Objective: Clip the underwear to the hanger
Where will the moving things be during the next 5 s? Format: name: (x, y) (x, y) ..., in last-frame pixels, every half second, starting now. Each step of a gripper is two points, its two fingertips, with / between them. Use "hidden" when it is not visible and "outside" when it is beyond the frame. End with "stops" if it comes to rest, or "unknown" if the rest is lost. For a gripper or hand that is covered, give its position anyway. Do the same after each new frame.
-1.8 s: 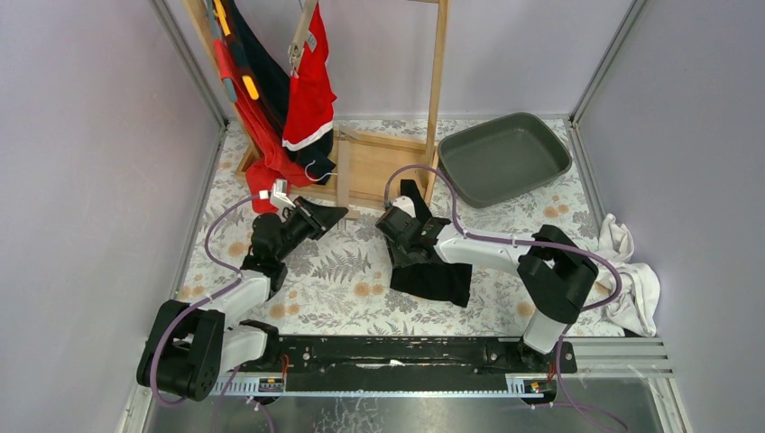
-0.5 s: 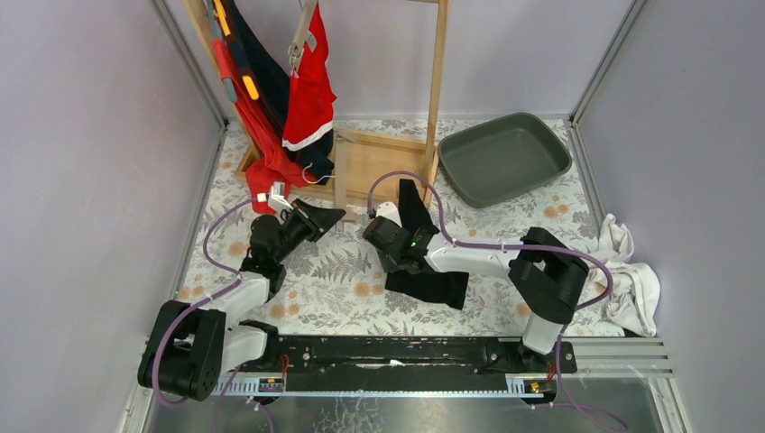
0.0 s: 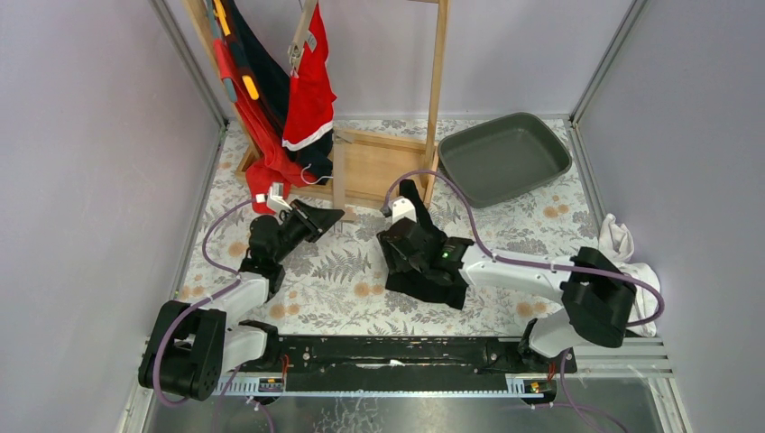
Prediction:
robot's right gripper: (386, 258)/(405, 251) (394, 281)/(411, 274) (390, 284)/(409, 277) (392, 278)/(393, 278) (390, 282)/(411, 274) (387, 230)/(411, 224) (401, 241)/(420, 236) (397, 253)/(416, 248) (401, 260)/(409, 258) (415, 232)/(416, 232) (473, 201)/(475, 201)

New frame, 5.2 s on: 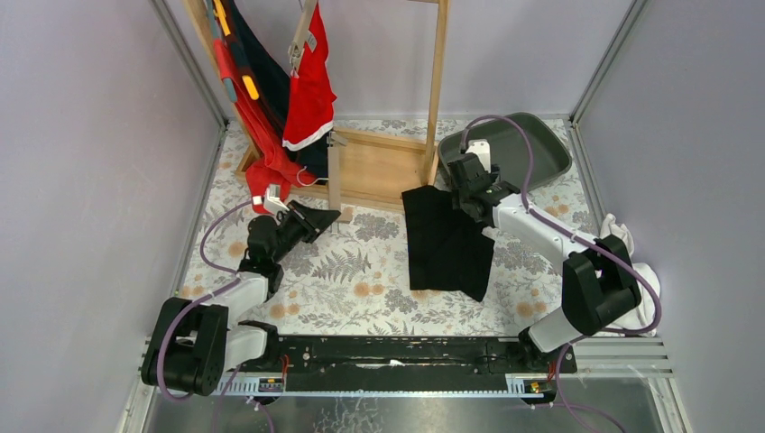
black underwear: (447, 243) (447, 243) (447, 243) (445, 244) (438, 242) (430, 237) (424, 225) (415, 225) (415, 226) (418, 227) (425, 229)
robot's right gripper: (464, 197)/(489, 197) (419, 218)/(442, 213) (411, 238)/(434, 232) (410, 236)/(423, 233) (417, 235)/(417, 234) (407, 207)/(408, 207) (406, 190)/(425, 187) (407, 195)/(433, 190) (393, 237)/(414, 229) (401, 261)/(416, 255) (423, 265)/(430, 263)

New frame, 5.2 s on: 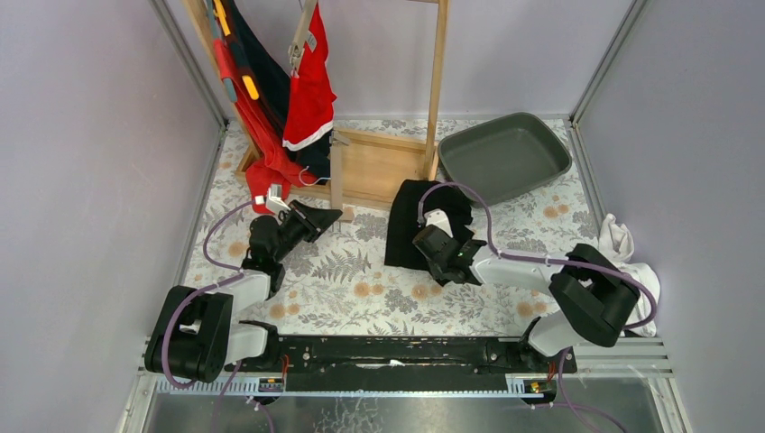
wooden clip hanger: (336, 178) (333, 175) (330, 169) (330, 169) (331, 170) (334, 173) (352, 180) (353, 177) (353, 173) stops
robot's left gripper: (340, 211)/(340, 211) (338, 207)/(339, 206) (335, 201)/(336, 201) (336, 202)/(336, 201) (337, 203)/(337, 202) (339, 206)/(339, 205) (352, 217)/(352, 217) (355, 215)/(355, 214) stops
robot's right gripper: (436, 268)/(447, 265) (393, 230)/(419, 226) (388, 230)/(414, 231) (394, 233)/(419, 237) (396, 232)/(408, 234) (405, 239)/(405, 239) (412, 221)/(412, 221) (406, 204)/(406, 204) (423, 214)/(434, 218) (425, 228)/(444, 230) (411, 234)/(429, 233)

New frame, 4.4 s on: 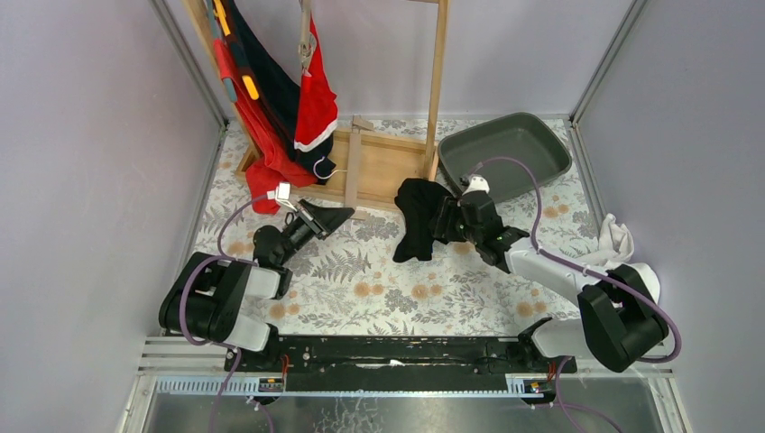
wooden clip hanger: (353, 170) (352, 171) (349, 169) (348, 170) (349, 171) (365, 179) (362, 175) (342, 165) (333, 165) (329, 167) (327, 169)
red underwear with white trim: (316, 94) (316, 94) (316, 94) (316, 94) (316, 94) (316, 94) (316, 94) (316, 94) (311, 90) (306, 84) (304, 78)
robot's left gripper: (352, 209)/(353, 208) (352, 210)/(352, 209) (350, 208)/(351, 208) (349, 209)/(349, 208) (350, 209)/(350, 209) (366, 217)/(367, 217) (364, 215)/(365, 215) (351, 205)/(352, 205) (337, 206)/(338, 205) stops
robot's right gripper: (429, 224)/(447, 228) (411, 233)/(429, 232) (404, 240)/(423, 237) (417, 243)/(420, 242) (413, 231)/(414, 231) (400, 229)/(401, 229) (401, 234)/(425, 231) (386, 264)/(405, 253) (392, 267)/(409, 251) (394, 270)/(407, 253) (404, 259)/(405, 257)

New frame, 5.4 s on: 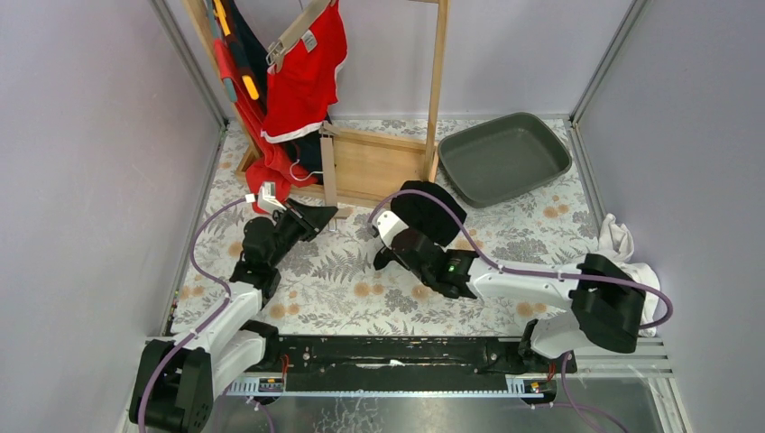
black underwear: (424, 219) (423, 220) (424, 218) (440, 203) (479, 165) (446, 227) (442, 242) (435, 250) (432, 254) stops
robot's right gripper: (401, 243)/(402, 242) (396, 243)/(398, 241) (387, 232)/(388, 231) (442, 171)/(443, 171) (485, 125)/(486, 125) (416, 267)/(417, 266) (405, 299)/(406, 298) (384, 284)/(400, 272) (399, 262)/(415, 256) (419, 265)/(438, 260) (410, 224)/(434, 221)

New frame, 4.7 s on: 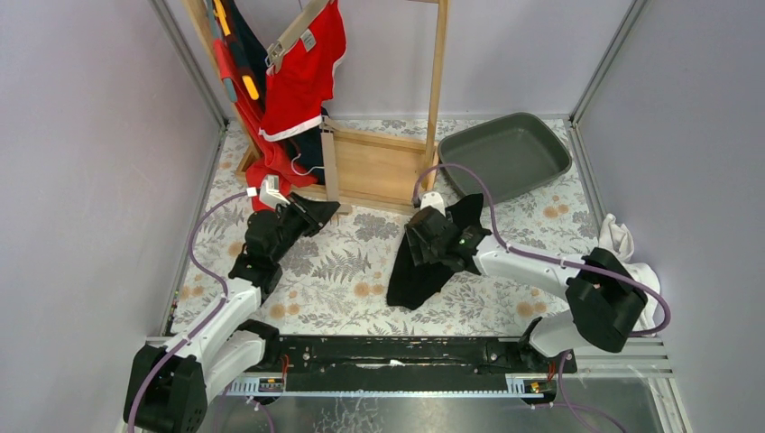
black underwear: (432, 254) (431, 257) (430, 259) (428, 241) (425, 236) (422, 233) (423, 232) (438, 224) (447, 228) (451, 234) (452, 237)
robot's right gripper: (416, 251)/(440, 246) (405, 227)/(428, 226) (423, 234)/(423, 234) (430, 196)/(430, 196) (439, 184)/(468, 183) (408, 261)/(432, 249) (421, 266)/(425, 264) (453, 230)/(453, 230) (478, 229)/(504, 231) (431, 255)/(454, 248) (436, 262)/(448, 257)

